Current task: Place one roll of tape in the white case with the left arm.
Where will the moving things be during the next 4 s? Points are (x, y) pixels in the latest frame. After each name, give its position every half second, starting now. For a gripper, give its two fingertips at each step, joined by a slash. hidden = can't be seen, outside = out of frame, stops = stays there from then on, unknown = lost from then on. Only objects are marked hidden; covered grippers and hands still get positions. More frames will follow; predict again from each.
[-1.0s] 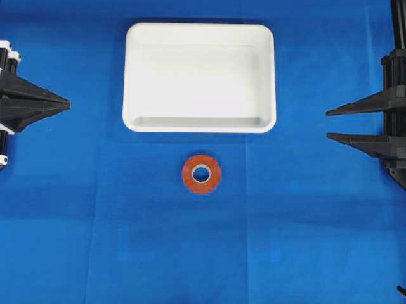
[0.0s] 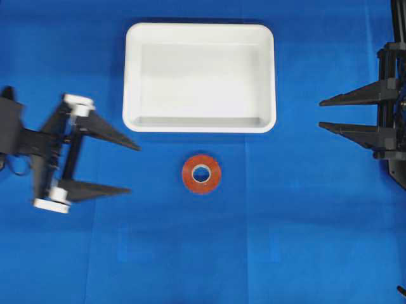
orange tape roll: (201, 174) (201, 174) (201, 174) (201, 174) (200, 170) (199, 85) (197, 79) stops
robot's left gripper: (139, 146)/(126, 194) (199, 167)/(191, 214) (202, 168)/(198, 209) (199, 175)/(197, 200) (199, 176)/(197, 190) (203, 92)/(204, 107) (199, 83)/(200, 96) (195, 72)/(200, 104) (191, 73)/(194, 112)
robot's right gripper: (327, 102)/(327, 102) (324, 100)/(324, 100) (320, 102)/(320, 102) (319, 103)/(319, 103) (319, 103)/(319, 103) (318, 104)/(318, 104) (315, 105)/(315, 105) stops

